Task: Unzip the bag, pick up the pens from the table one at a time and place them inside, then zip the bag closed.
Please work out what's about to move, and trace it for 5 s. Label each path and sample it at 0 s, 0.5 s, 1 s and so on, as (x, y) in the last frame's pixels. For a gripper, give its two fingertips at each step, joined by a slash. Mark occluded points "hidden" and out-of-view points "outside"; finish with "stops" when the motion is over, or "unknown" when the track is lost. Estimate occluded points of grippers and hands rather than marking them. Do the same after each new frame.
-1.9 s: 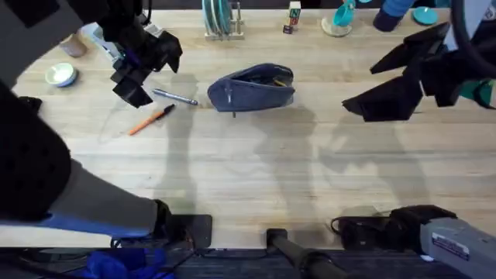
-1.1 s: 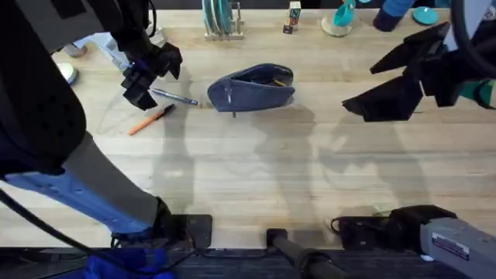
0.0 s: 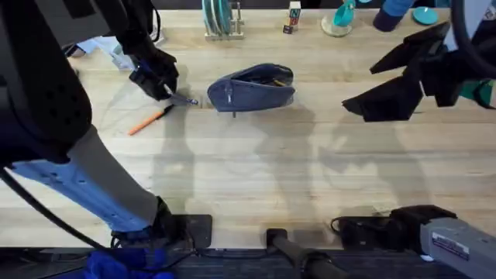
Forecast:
blue and silver pen: (174, 96) (174, 95) (171, 89) (175, 73) (182, 55) (189, 37) (230, 31) (256, 39) (266, 55) (267, 63) (266, 67)
robot's left gripper: (168, 95)/(170, 92) (170, 93)/(170, 93) (168, 90)/(168, 90) (149, 61)/(150, 61) (141, 35)/(141, 35) (188, 22)/(188, 22) (239, 11)/(239, 11) (274, 34)/(274, 34) (275, 51)/(275, 51) (276, 59)/(276, 59) (276, 65)/(276, 65)

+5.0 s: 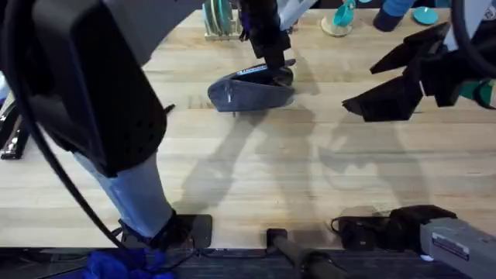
robot's left gripper: (276, 65)/(276, 65) (273, 78)/(273, 78) (270, 70)/(277, 87) (267, 65)/(279, 92) (264, 36)/(278, 67) (243, 7)/(264, 42) (180, 8)/(212, 51) (135, 56)/(182, 91) (95, 61)/(151, 83) (98, 88)/(146, 108) (101, 98)/(143, 117)

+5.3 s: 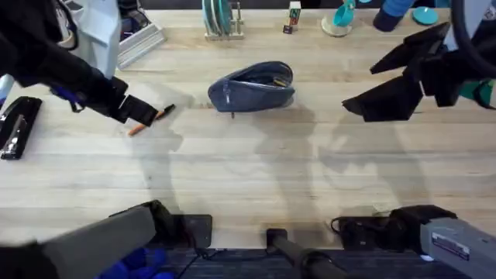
orange pen with black cap: (152, 119) (152, 119) (152, 119) (152, 119) (152, 117) (152, 115) (151, 104) (150, 82) (153, 57) (178, 28) (216, 26)
robot's left gripper: (112, 99)/(147, 116) (129, 111)/(157, 125) (127, 109)/(154, 123) (130, 110)/(158, 122) (150, 114)/(151, 115) (152, 113)/(152, 113) (151, 104)/(151, 104) (136, 78)/(136, 78) (153, 59)/(153, 59) (173, 24)/(173, 24) (222, 24)/(222, 24)

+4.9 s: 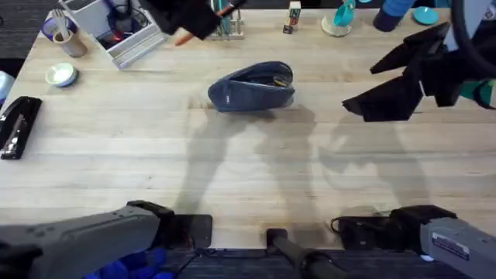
orange pen with black cap: (210, 22) (238, 41) (267, 60) (267, 65) (265, 76) (264, 82) (264, 87) (264, 91) (264, 92) hidden hidden
robot's left gripper: (212, 20)/(212, 20) (255, 39)/(255, 39) (267, 59)/(267, 59) (267, 64)/(267, 64) (266, 76)/(266, 76) (267, 81)/(267, 81) (266, 85)/(266, 85) (262, 76)/(271, 94) (260, 72)/(273, 97) (267, 39)/(283, 68) (264, 28)/(283, 58)

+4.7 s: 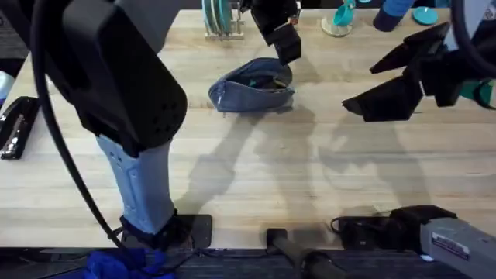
robot's left gripper: (268, 28)/(286, 59) (261, 22)/(281, 54) outside/(271, 37) outside/(253, 26) outside/(222, 42) (164, 26)/(202, 70) (159, 30)/(195, 64) (161, 35)/(190, 61) (168, 39)/(189, 66) (174, 46)/(190, 72) (182, 60)/(194, 80)

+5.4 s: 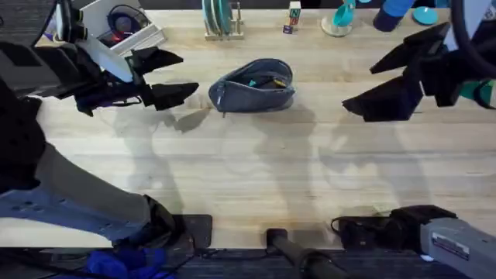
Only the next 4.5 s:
robot's right gripper: (345, 99)/(371, 69) (345, 99)/(371, 69) (345, 99)/(371, 69) (345, 99)/(371, 69) (343, 89)/(373, 67) (336, 86)/(374, 71) (298, 88)/(338, 74) (270, 87)/(315, 80) (242, 95)/(287, 88) (226, 95)/(269, 89)

